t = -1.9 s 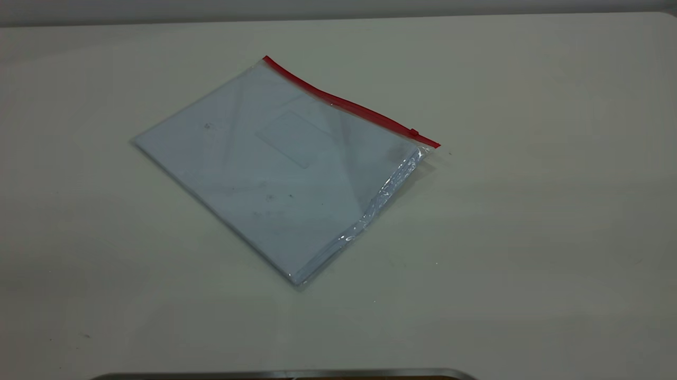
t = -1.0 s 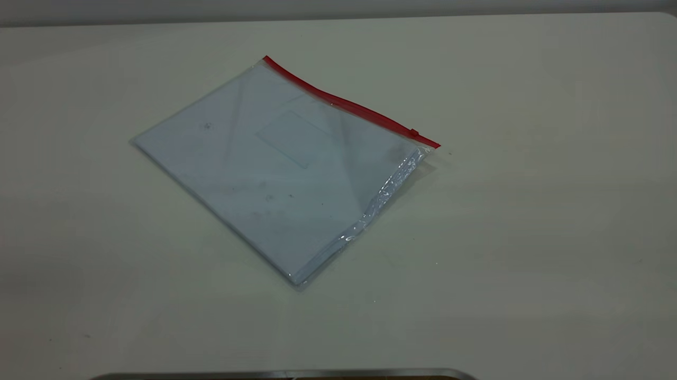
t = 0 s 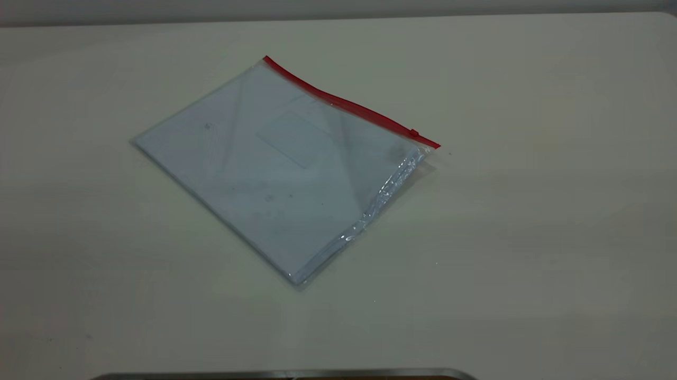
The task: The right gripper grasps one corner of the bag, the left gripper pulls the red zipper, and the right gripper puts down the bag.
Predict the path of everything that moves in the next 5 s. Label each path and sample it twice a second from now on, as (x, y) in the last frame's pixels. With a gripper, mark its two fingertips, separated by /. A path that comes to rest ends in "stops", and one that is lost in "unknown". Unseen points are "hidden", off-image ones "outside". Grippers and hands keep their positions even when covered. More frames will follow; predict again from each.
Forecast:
clear plastic bag with red zipper: (286, 167) (286, 167) (286, 167) (286, 167) (286, 167) (286, 167) (286, 167) (279, 177) (312, 192) (318, 185) (287, 180)
robot's left gripper: outside outside outside outside outside outside outside outside outside outside (294, 18)/(307, 18)
robot's right gripper: outside outside (585, 38)/(623, 53) (486, 115)/(510, 130) (429, 142)/(449, 156) (400, 158)/(422, 170) (395, 147)/(416, 161) (386, 157)/(387, 158) (466, 176)/(468, 176) (379, 106)/(380, 105) (352, 96)/(353, 95)

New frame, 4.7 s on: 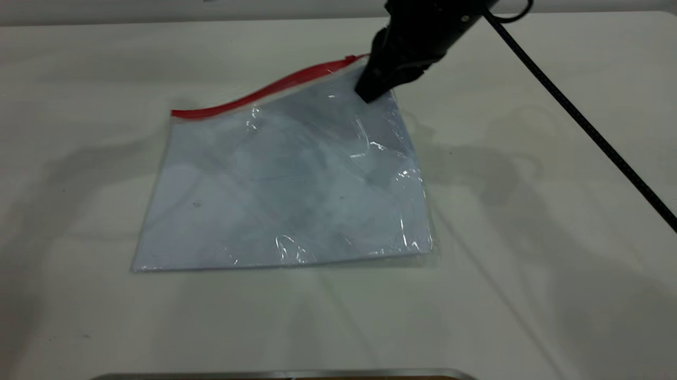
clear plastic bag with red zipper: (293, 177) (282, 182) (272, 186) (268, 186) (267, 186) (267, 185) (267, 185) (269, 180) (275, 170) (294, 159) (316, 136)
robot's left gripper: outside (321, 29)/(332, 32) (315, 56)/(324, 59) (324, 51)/(332, 53) (331, 62)/(338, 64) (331, 62)/(335, 63) (332, 61)/(334, 62) (335, 55)/(336, 56) (333, 40)/(334, 41) (312, 28)/(313, 28) (285, 21)/(287, 21)
robot's right gripper: (365, 91)/(366, 89) (342, 97)/(343, 95) (342, 96)/(343, 94) (337, 92)/(338, 91) (336, 91)/(337, 90) (336, 91)/(337, 89) (336, 89)/(338, 88) (338, 87)/(339, 86) (344, 70)/(345, 69) (358, 52)/(359, 50) (369, 31)/(370, 30)

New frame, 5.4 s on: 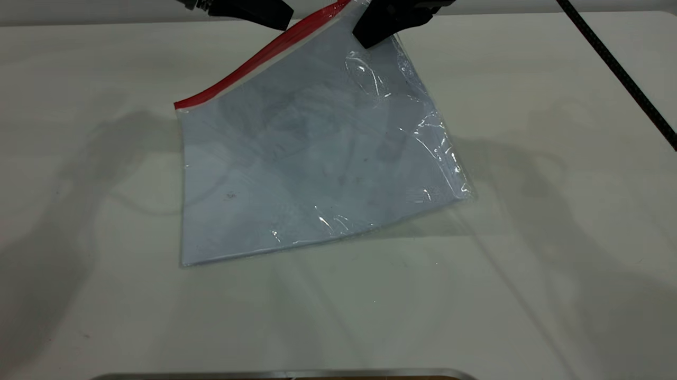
clear plastic bag with red zipper: (314, 138) (312, 142) (311, 145) (311, 145) (310, 146) (312, 146) (312, 145) (331, 122) (335, 106) (341, 100) (350, 120)
robot's left gripper: (288, 19)/(291, 20) (295, 6)/(298, 6) (322, 16)/(324, 18) outside (337, 7)/(340, 11) (346, 13)/(348, 14) (345, 12)/(345, 13) outside (256, 28)/(257, 29) (183, 77)/(184, 78) (145, 61)/(151, 64)
robot's right gripper: (363, 34)/(365, 32) (355, 37)/(356, 36) (354, 39)/(355, 38) (353, 41)/(354, 40) (353, 41)/(354, 40) (354, 40)/(355, 39) (354, 37)/(355, 36) outside outside outside outside

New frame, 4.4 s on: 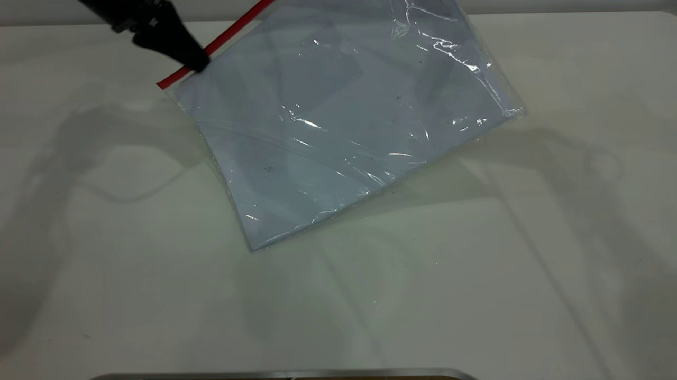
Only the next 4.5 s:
clear plastic bag with red zipper: (338, 95) (348, 114) (357, 133) (364, 149) stops
robot's left gripper: (199, 66)/(200, 67) (160, 83)/(163, 84) outside outside outside outside outside outside outside outside
robot's right gripper: outside outside (454, 67)/(470, 59) (576, 97)/(613, 97) (621, 66)/(654, 58) outside outside outside outside outside

